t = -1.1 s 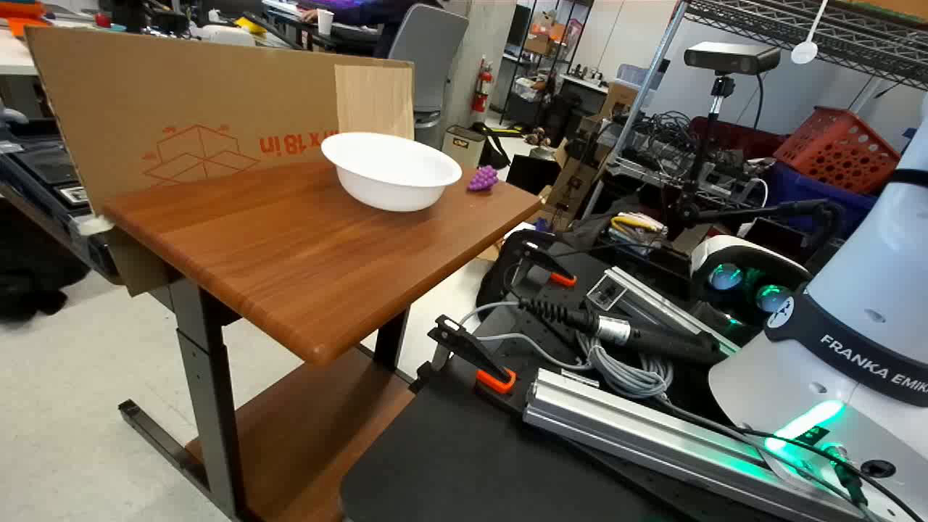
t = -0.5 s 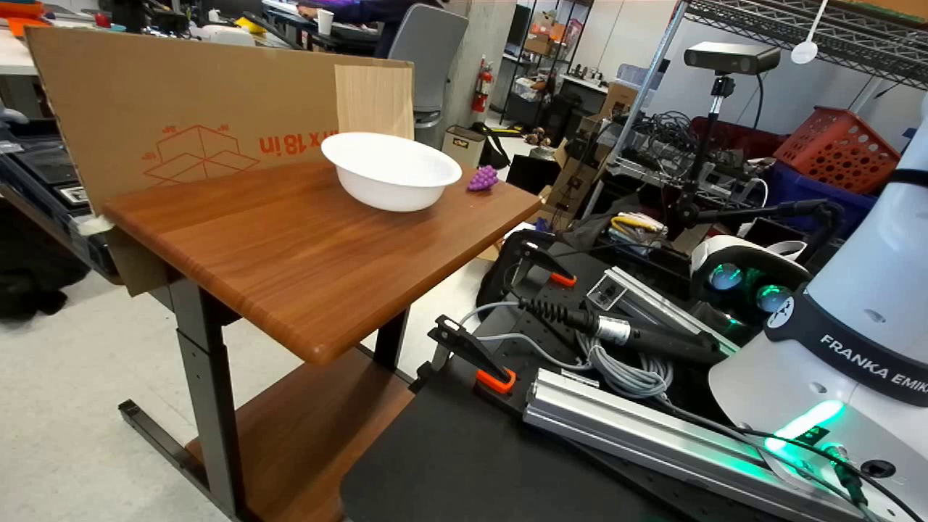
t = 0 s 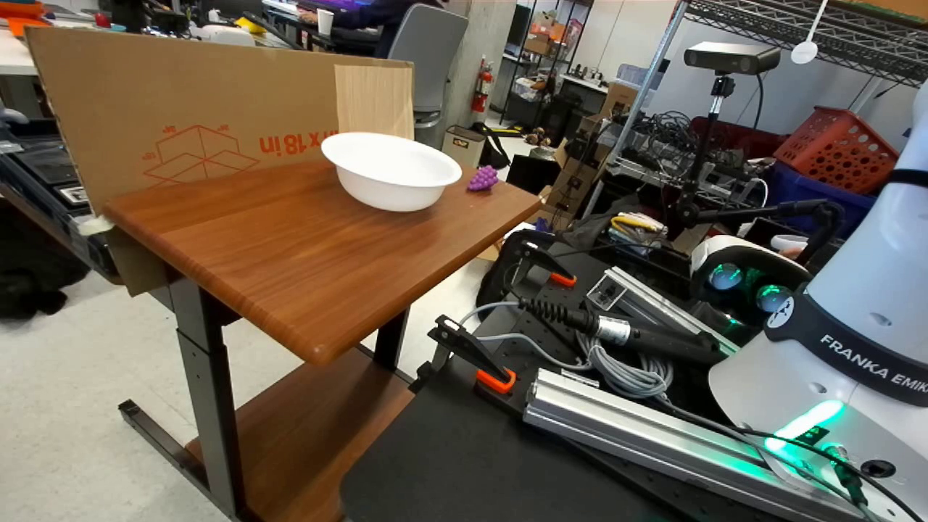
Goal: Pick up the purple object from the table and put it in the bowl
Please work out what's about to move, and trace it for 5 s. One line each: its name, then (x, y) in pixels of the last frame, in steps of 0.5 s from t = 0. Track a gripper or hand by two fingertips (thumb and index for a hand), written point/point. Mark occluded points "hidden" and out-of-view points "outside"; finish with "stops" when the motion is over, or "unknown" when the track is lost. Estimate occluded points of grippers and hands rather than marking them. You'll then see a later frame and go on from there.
gripper: outside outside (556, 14)/(610, 21) (558, 20)/(610, 26) (555, 41)/(611, 58) (553, 29)/(590, 53) (527, 57)/(560, 76) (502, 71)/(538, 86) (464, 102)/(496, 118) (460, 106)/(492, 122) (464, 131)/(497, 146)

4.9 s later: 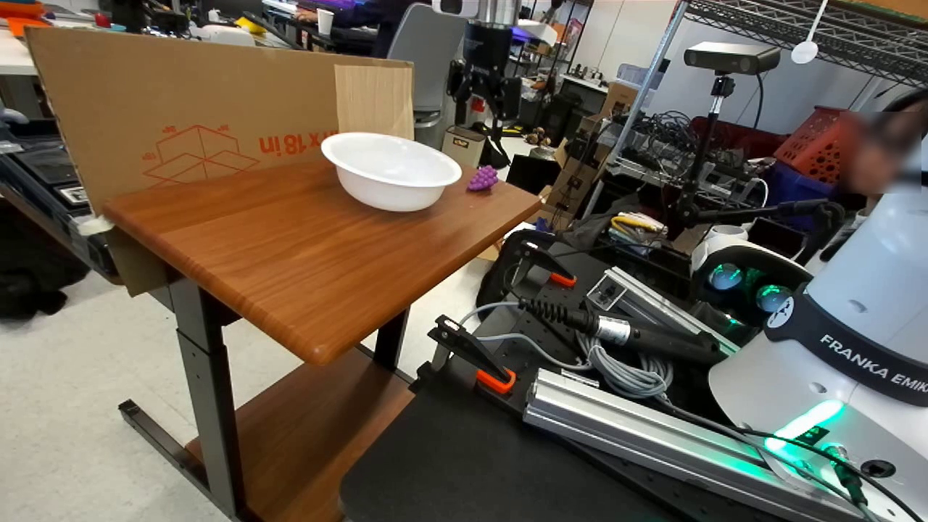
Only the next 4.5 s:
purple toy grapes: (483, 178) (483, 178) (483, 178) (483, 178) (479, 176) (467, 160) (429, 124) (405, 118) (397, 147) (390, 174)
human hand: outside outside outside (679, 257)/(667, 263) (688, 248)/(676, 255) (731, 193)/(718, 196) (693, 223)/(680, 226) (686, 225)/(673, 228) (714, 196)/(700, 199) (741, 168)/(726, 171)
gripper: (462, 123)/(494, 138) (486, 169)/(516, 184) (491, 161)/(515, 179) (482, 164)/(501, 182) (476, 177)/(486, 189) (468, 162)/(476, 173) (435, 105)/(446, 121) (399, 130)/(410, 146) (390, 162)/(405, 180) (379, 118)/(405, 148)

